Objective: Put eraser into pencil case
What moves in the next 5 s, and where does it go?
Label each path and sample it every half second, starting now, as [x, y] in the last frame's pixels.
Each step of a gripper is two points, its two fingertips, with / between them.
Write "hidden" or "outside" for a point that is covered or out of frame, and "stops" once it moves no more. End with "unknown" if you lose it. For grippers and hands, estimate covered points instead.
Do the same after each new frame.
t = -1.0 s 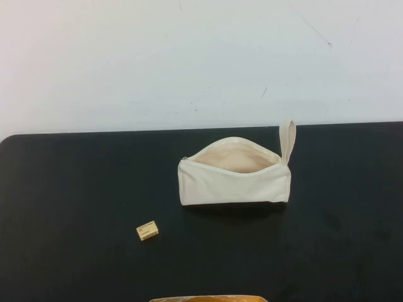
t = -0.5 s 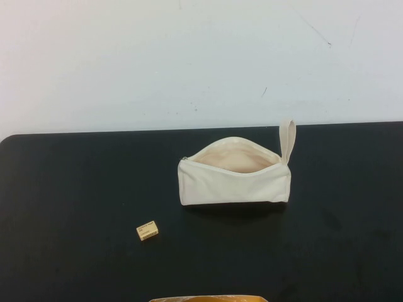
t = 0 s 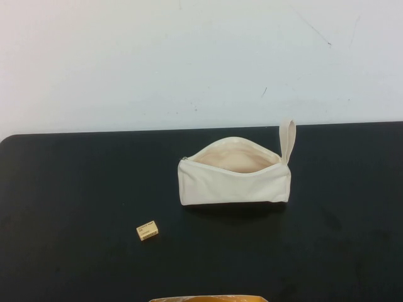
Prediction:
robot's left gripper: outside outside outside [0, 300]/[0, 300] [27, 267]/[27, 267] [60, 213]/[60, 213] [118, 212]/[123, 214] [133, 232]/[168, 234] [132, 229]/[164, 230] [136, 236]/[165, 236] [140, 238]/[158, 239]

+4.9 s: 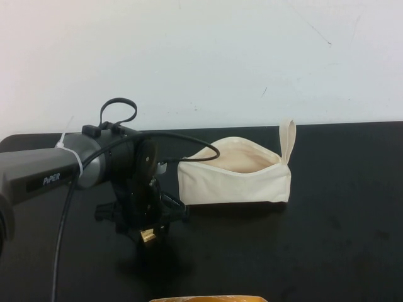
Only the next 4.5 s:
small yellow eraser: [148, 233] [139, 212] hidden hidden hidden hidden hidden hidden hidden hidden
robot's left gripper: [140, 238]/[158, 238] [132, 214]/[151, 216] [187, 157]/[206, 160] [217, 149]/[234, 152] [206, 143]/[230, 148] [170, 123]/[170, 123] [84, 195]/[84, 195] [11, 230]/[11, 230] outside outside

